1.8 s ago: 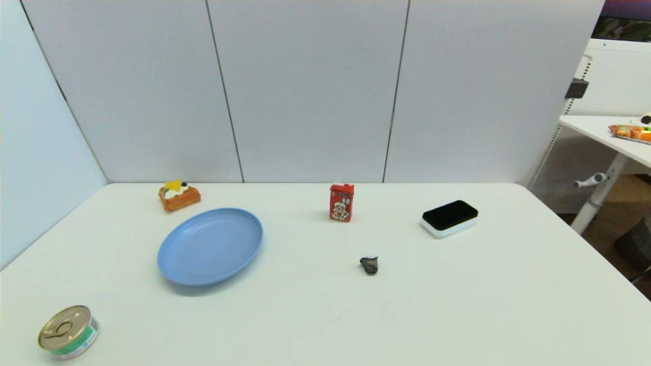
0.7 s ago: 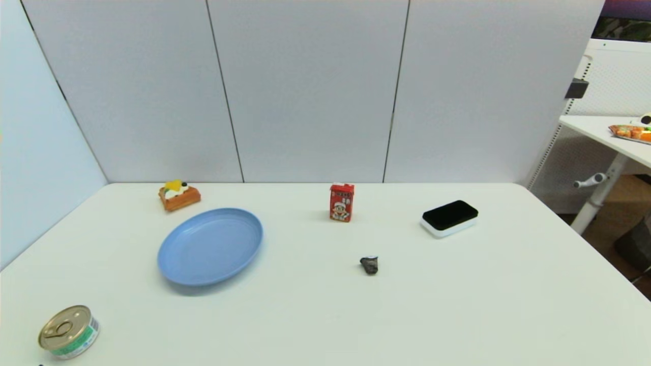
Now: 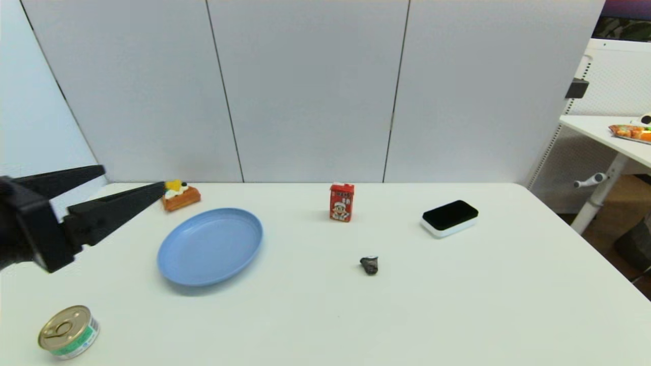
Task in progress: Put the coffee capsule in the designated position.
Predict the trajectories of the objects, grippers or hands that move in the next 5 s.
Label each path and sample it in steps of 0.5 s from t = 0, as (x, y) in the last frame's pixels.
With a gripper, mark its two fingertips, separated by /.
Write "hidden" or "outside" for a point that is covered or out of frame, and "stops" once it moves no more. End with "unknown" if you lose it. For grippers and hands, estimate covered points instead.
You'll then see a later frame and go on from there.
robot's left gripper: (107, 169)/(169, 186) (265, 162)/(321, 192) (334, 196)/(372, 242) (352, 216)/(379, 262) (347, 227)/(369, 271) (355, 230)/(375, 273) (358, 234)/(378, 277) (359, 239)/(378, 282) (360, 244)/(378, 286) (363, 254)/(373, 276) (366, 260)/(370, 269)

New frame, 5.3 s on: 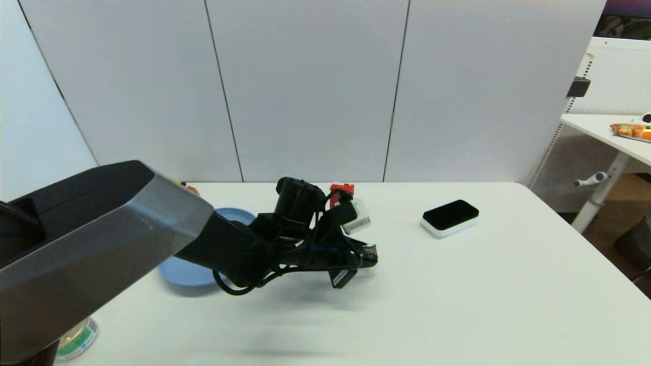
dark coffee capsule: (368, 254) (306, 208) (243, 162) (232, 173) (236, 188) (236, 196) (236, 203) (236, 210) stops
robot's left gripper: (367, 248)/(372, 257) (314, 191)/(319, 198) (245, 160)/(251, 164) (233, 172)/(239, 175) (236, 187)/(242, 190) (232, 190)/(247, 196) (221, 171)/(245, 182) (153, 140)/(195, 155) (53, 240)/(119, 260) outside/(53, 355) outside

